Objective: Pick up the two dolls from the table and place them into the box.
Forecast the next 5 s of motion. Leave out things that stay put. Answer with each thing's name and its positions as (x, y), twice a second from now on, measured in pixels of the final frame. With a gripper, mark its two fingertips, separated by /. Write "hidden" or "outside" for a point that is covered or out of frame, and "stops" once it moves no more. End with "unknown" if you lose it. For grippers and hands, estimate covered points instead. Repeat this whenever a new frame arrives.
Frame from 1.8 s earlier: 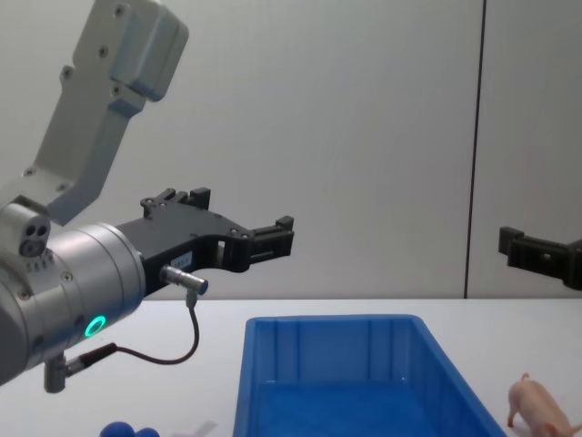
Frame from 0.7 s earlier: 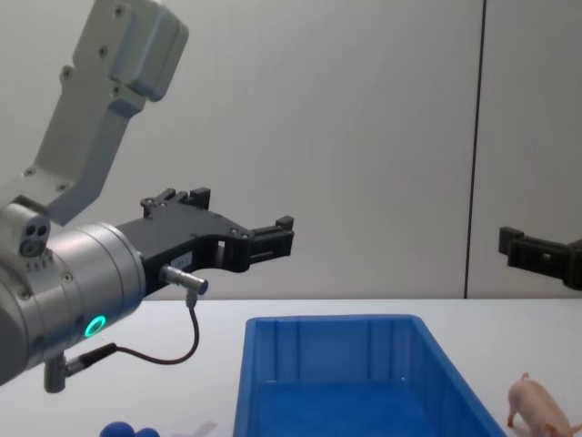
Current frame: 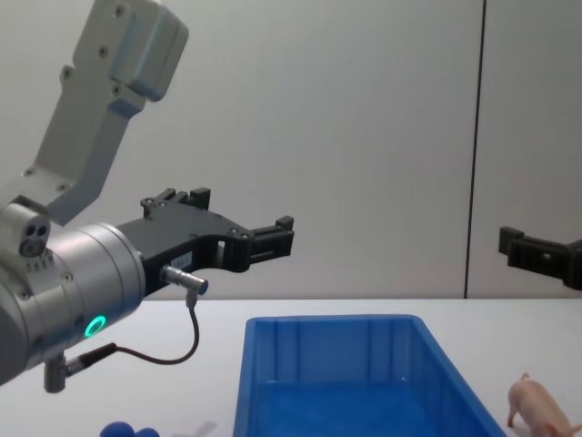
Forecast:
brown toy lion: hidden hidden hidden hidden hidden hidden hidden hidden (573, 317) (488, 363) (404, 409)
right gripper: (507, 242)/(580, 240) (511, 253)/(580, 252) (540, 259)/(580, 258) outside outside outside outside outside outside outside (333, 276)/(390, 271)

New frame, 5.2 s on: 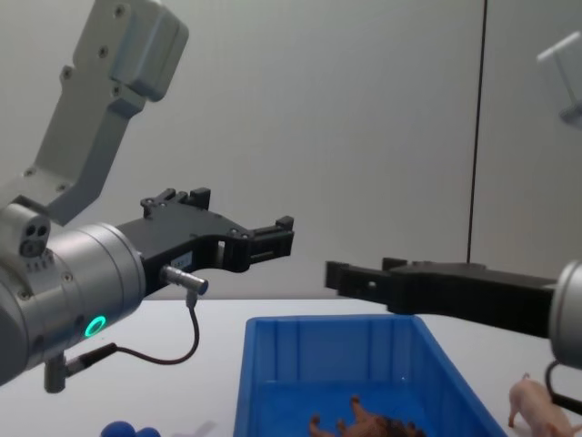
pink toy pig: (540, 410) (540, 410) (540, 410) (540, 410) (540, 410) (540, 410) (540, 410) (538, 409) (527, 372) (482, 299) (425, 281)
right gripper: (333, 276)/(390, 271) (346, 277)/(417, 273) (400, 280)/(481, 276) (470, 298)/(541, 293) (526, 327)/(575, 321) (539, 378)/(580, 371) (533, 418)/(580, 411) (538, 433)/(580, 426) (528, 395)/(567, 389) (488, 319)/(526, 312) (430, 290)/(467, 283)

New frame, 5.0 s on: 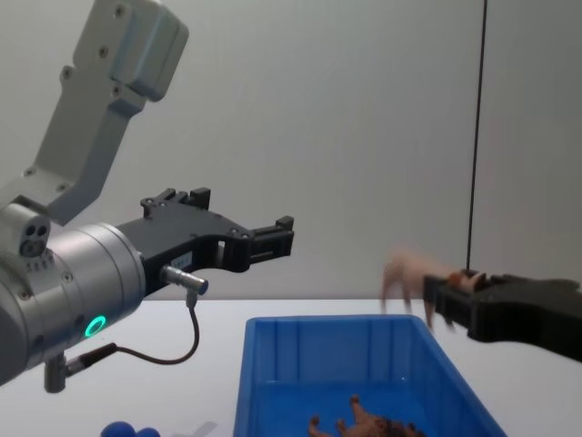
brown toy lion: (370, 428) (347, 432) (342, 433) stops
pink toy pig: (425, 281) (385, 403) (376, 406) stops
left gripper: (202, 200)/(286, 233) (202, 200)/(286, 233) (202, 200)/(286, 233) (202, 200)/(286, 233) (196, 208)/(280, 240) (174, 235)/(258, 264) (142, 275)/(225, 298) (105, 316)/(191, 336) (80, 359)/(168, 379) (82, 393)/(156, 410) (88, 424)/(144, 435)
right gripper: (430, 290)/(467, 283) (413, 319)/(482, 307) (462, 323)/(541, 312) (526, 321)/(580, 312) (551, 320)/(580, 312) (560, 320)/(580, 312) stops

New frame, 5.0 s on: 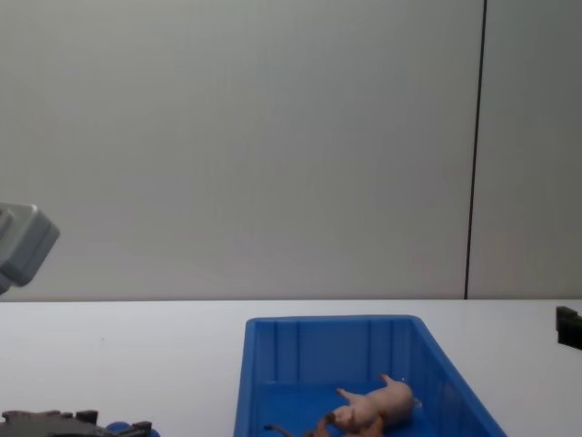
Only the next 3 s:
brown toy lion: (342, 433) (342, 433) (342, 433) (342, 433) (342, 433) (356, 432) (356, 432)
blue rounded toy: (127, 432) (133, 433) (154, 397) (206, 310) (275, 262) (298, 424) (293, 427)
left gripper: (88, 424)/(144, 435) (110, 433)/(141, 435) (130, 382)/(157, 390) (182, 298)/(205, 304) (249, 249)/(274, 254) (282, 241)/(335, 253) (281, 238)/(360, 256)

